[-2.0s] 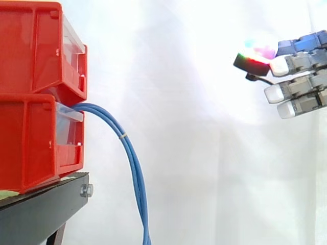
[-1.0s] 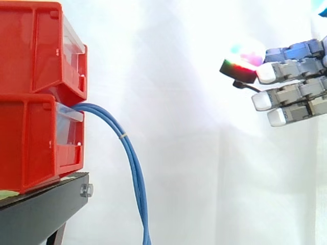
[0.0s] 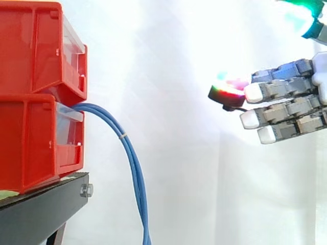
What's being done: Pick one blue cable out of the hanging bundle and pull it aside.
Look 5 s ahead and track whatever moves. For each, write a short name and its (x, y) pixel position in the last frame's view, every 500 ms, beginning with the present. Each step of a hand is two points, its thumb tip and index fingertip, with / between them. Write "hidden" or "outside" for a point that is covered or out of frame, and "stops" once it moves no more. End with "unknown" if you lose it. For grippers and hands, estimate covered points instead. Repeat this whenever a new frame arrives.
blue cable bundle: (130, 152) (130, 152) (130, 152) (130, 152) (130, 152) (129, 151) (130, 151) (130, 150) (137, 147) (150, 139) (146, 139)
five-fingered robot hand: (283, 20)/(221, 76) (266, 55)/(201, 95) (248, 95)/(180, 121) (220, 136)/(156, 160) (194, 149)/(129, 175) (181, 149)/(110, 176) (177, 139)/(105, 170) (172, 130)/(101, 163) (164, 120)/(105, 150) (158, 104)/(109, 128) (157, 104)/(106, 128)

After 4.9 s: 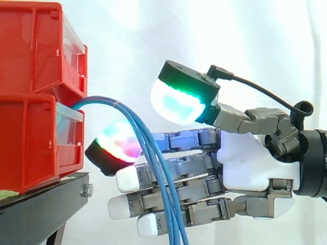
blue cable bundle: (146, 140) (146, 135) (144, 135) (149, 128) (149, 130) (145, 137) (141, 144) (144, 144) (148, 143) (149, 143) (151, 144)
five-fingered robot hand: (158, 106)/(106, 130) (153, 96)/(104, 120) (148, 117)/(102, 119) (144, 88)/(101, 104) (142, 86)/(101, 111) (140, 103)/(102, 133) (139, 119)/(102, 155) (133, 115)/(100, 143) (133, 117)/(101, 132) (133, 114)/(103, 130) (137, 116)/(110, 137)

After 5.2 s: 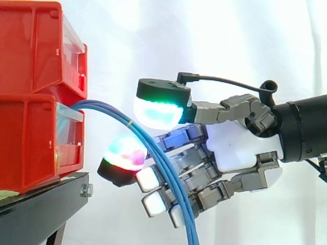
blue cable bundle: (152, 144) (160, 138) (170, 131) (171, 129) (171, 129) (177, 132) (179, 132) (182, 129) (189, 129) (187, 130) (186, 129)
five-fingered robot hand: (140, 118)/(113, 142) (147, 119)/(119, 124) (150, 95)/(123, 111) (150, 101)/(122, 106) (155, 106)/(120, 103) (146, 90)/(123, 108) (147, 101)/(124, 108) (147, 96)/(125, 104) (147, 98)/(124, 105) (151, 100)/(125, 105) (154, 100)/(126, 104)

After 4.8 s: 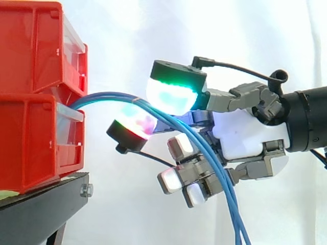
blue cable bundle: (186, 130) (185, 128) (184, 125) (186, 126) (163, 134) (159, 135) (150, 141) (154, 137) (165, 135) (173, 135) (185, 134)
five-fingered robot hand: (153, 101)/(126, 106) (156, 98)/(126, 102) (159, 94)/(126, 99) (152, 89)/(124, 100) (153, 113)/(123, 109) (153, 111)/(116, 117) (142, 118)/(104, 139) (137, 106)/(100, 125) (138, 96)/(102, 115) (152, 111)/(112, 115) (156, 112)/(122, 116)

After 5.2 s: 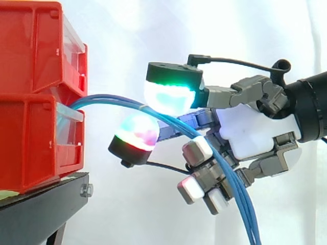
blue cable bundle: (194, 133) (204, 124) (205, 121) (204, 120) (199, 121) (194, 121) (198, 125) (193, 128) (199, 125) (209, 121) (214, 115)
five-fingered robot hand: (151, 103)/(127, 118) (161, 95)/(134, 104) (170, 88)/(136, 101) (164, 82)/(136, 102) (165, 96)/(135, 103) (170, 98)/(134, 102) (162, 98)/(135, 107) (167, 109)/(137, 112) (169, 102)/(141, 109) (164, 91)/(141, 106) (166, 88)/(142, 99)

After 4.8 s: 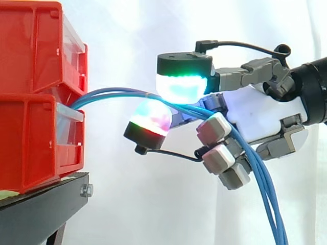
blue cable bundle: (211, 120) (218, 110) (213, 107) (215, 108) (210, 114) (205, 119) (201, 122) (206, 119) (209, 110) (210, 106) (211, 107)
five-fingered robot hand: (163, 94)/(141, 105) (170, 81)/(144, 93) (186, 98)/(142, 85) (187, 96)/(143, 86) (181, 87)/(146, 98) (175, 77)/(149, 111) (169, 72)/(151, 120) (167, 71)/(152, 106) (171, 71)/(148, 92) (176, 77)/(142, 91) (170, 73)/(141, 93)

